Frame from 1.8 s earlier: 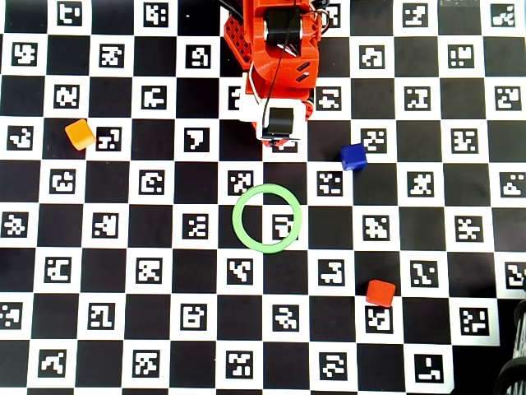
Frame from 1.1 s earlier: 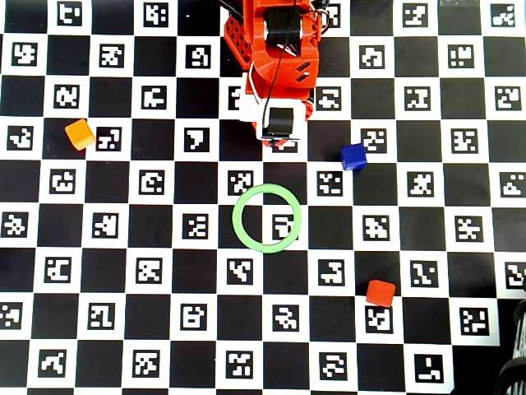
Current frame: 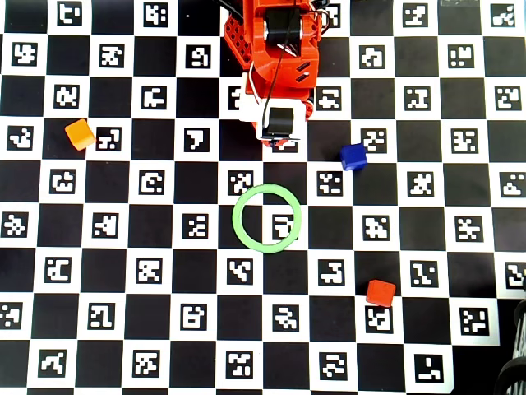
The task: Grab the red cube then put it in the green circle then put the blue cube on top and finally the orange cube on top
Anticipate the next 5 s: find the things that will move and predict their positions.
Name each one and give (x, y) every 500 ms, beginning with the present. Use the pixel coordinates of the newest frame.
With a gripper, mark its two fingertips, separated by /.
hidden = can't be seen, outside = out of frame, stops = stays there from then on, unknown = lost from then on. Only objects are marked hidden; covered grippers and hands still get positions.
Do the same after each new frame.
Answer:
red robot gripper: (276, 142)/(278, 138) (278, 136)/(280, 136) (312, 155)/(318, 162) (353, 191)/(360, 207) (386, 236)/(388, 274) (391, 262)/(391, 308) (389, 277)/(385, 328) (385, 280)/(379, 332) (386, 281)/(378, 334) (390, 283)/(379, 336) (393, 286)/(381, 338)

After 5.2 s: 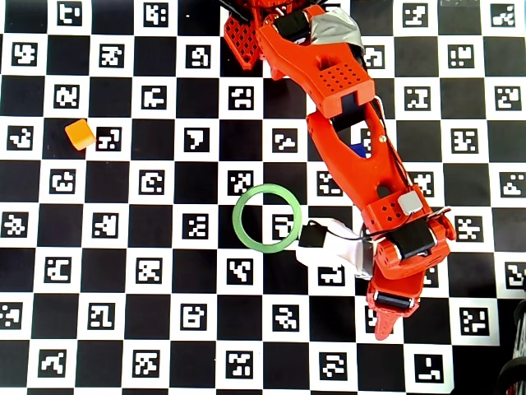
red robot gripper: (393, 286)/(380, 339) (387, 286)/(376, 338) (384, 286)/(378, 308) (367, 265)/(365, 287) (351, 244)/(351, 267) (308, 214)/(310, 237) (280, 205)/(282, 228) (271, 208)/(270, 231) (263, 211)/(261, 235) (270, 211)/(269, 235) (270, 210)/(268, 234)

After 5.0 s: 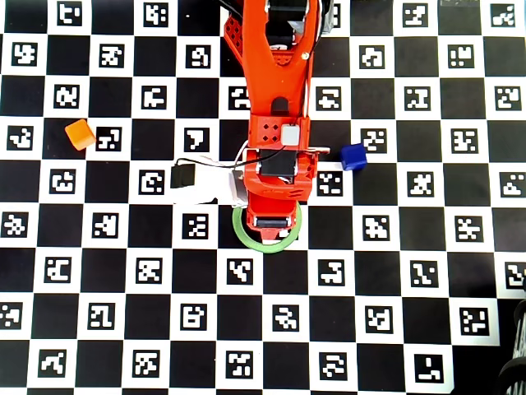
red robot gripper: (270, 210)/(268, 234) (269, 208)/(268, 233) (269, 207)/(268, 231) (269, 207)/(267, 232) (269, 206)/(267, 235) (268, 204)/(266, 237) (260, 193)/(255, 229) (246, 177)/(238, 213) (301, 168)/(294, 204) (355, 148)/(348, 183) (367, 140)/(367, 182)

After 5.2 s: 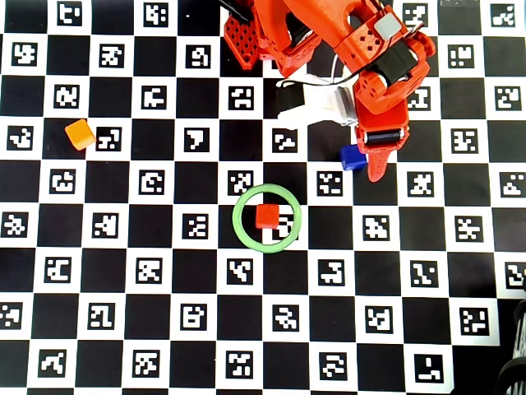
blue cube: (353, 156) (353, 156) (353, 156) hidden hidden (353, 156) (353, 156) (351, 155) (344, 163) (325, 174) hidden
red robot gripper: (372, 137)/(375, 181) (363, 142)/(366, 188) (360, 146)/(363, 193) (357, 146)/(360, 193) (354, 146)/(357, 193) (356, 146)/(360, 195) (356, 146)/(359, 183) (354, 145)/(356, 171) (349, 154)/(351, 179) (330, 165)/(332, 193) (285, 190)/(285, 218)

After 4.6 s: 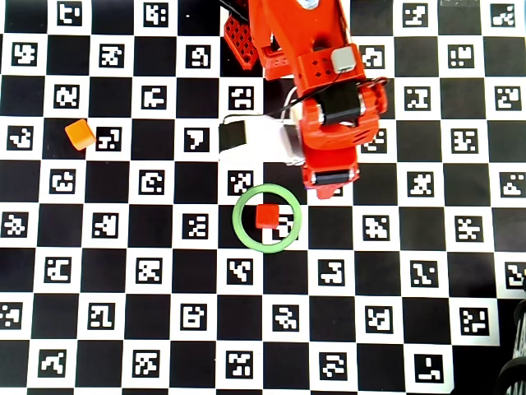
blue cube: (317, 176) hidden hidden hidden hidden hidden hidden hidden hidden (268, 210) (268, 210)
red robot gripper: (321, 168)/(325, 196) (276, 196)/(275, 223) (275, 207)/(272, 234) (272, 211)/(269, 238) (269, 205)/(267, 232) (270, 202)/(269, 229) (270, 201)/(269, 232) (270, 200)/(269, 238) (260, 196)/(257, 249) (195, 168)/(190, 216) (96, 108)/(94, 153)

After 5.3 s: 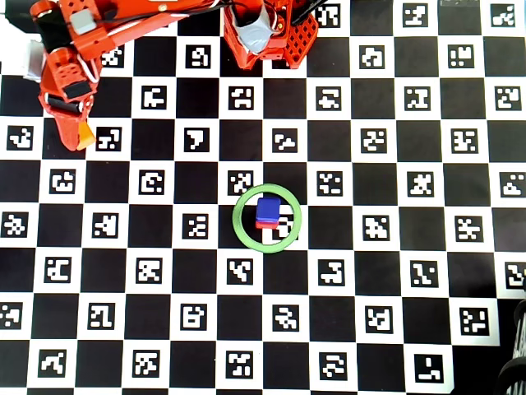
orange cube: (81, 134) (81, 134) (81, 134) (81, 134) (81, 134) hidden hidden (81, 132) (89, 125) (86, 107) (118, 142)
red robot gripper: (76, 102)/(71, 150) (64, 114)/(65, 161) (64, 120)/(68, 167) (69, 122)/(74, 170) (73, 123)/(83, 171) (80, 124)/(96, 173) (78, 124)/(94, 175) (77, 124)/(85, 152) (82, 116)/(91, 142) (78, 100)/(83, 127) (111, 137)/(113, 165)

